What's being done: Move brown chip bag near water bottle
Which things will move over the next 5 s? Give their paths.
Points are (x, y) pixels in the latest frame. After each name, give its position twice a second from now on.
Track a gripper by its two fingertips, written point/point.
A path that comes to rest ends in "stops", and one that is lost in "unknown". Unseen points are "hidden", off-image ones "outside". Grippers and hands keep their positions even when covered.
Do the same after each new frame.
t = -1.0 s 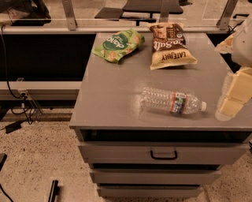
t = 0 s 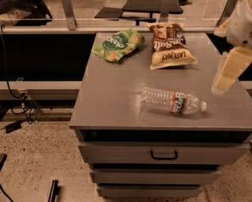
robot gripper with tan fingers: (216, 92)/(215, 33) (214, 73)/(220, 21) (211, 54)/(224, 9) (208, 54)/(222, 13) (197, 54)/(216, 22) (184, 54)/(203, 29) (174, 60)/(191, 36) (169, 64)/(184, 40) (166, 65)/(180, 42) (168, 63)/(175, 51) (172, 61)/(175, 54)

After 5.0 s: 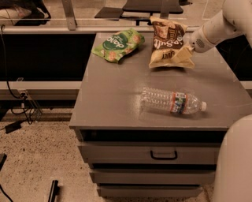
brown chip bag: (170, 44) (179, 44) (189, 44) (193, 45) (195, 46) (194, 47) (196, 50) (199, 50) (198, 47) (195, 55) (196, 67)
robot gripper with tan fingers: (172, 61)/(175, 54) (182, 54)/(184, 47) (192, 47)/(193, 41) (198, 45)/(199, 39) (205, 45)/(206, 39) (205, 46)/(206, 40) (211, 49)/(212, 43) (216, 51)/(217, 44) (216, 48)/(217, 41) (213, 53)/(214, 41) (213, 60)/(210, 31)

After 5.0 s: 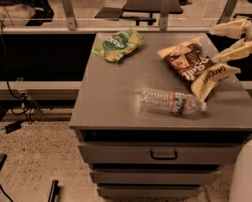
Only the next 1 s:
robot gripper with tan fingers: (213, 60)/(210, 31) (222, 65)/(219, 17) (227, 64)/(226, 12)

